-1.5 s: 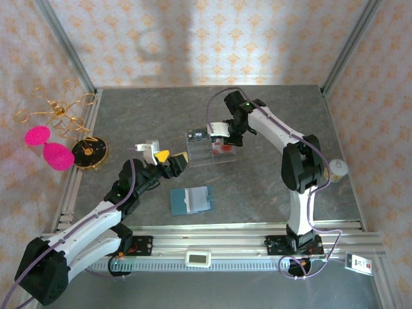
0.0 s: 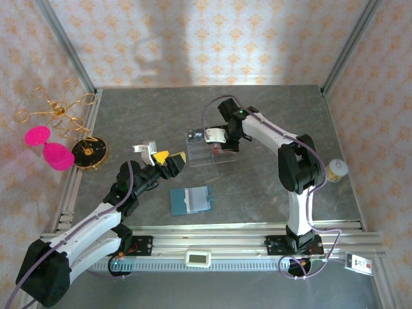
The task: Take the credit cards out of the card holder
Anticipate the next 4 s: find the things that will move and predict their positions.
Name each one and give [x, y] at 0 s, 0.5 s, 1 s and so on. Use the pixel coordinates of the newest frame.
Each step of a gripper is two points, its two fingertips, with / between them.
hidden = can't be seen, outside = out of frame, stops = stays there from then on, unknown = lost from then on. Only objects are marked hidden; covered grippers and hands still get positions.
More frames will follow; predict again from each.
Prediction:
robot's left gripper: [169, 152]/[183, 153] [169, 151]/[184, 152] [160, 145]/[175, 143] [121, 134]/[143, 124] [110, 152]/[132, 144] [110, 148]/[132, 140] stops
robot's right gripper: [224, 147]/[224, 147] [218, 147]/[218, 139] [213, 138]/[224, 125] [241, 134]/[262, 137] [258, 127]/[280, 134] [282, 134]/[305, 143] [286, 142]/[308, 151] stops

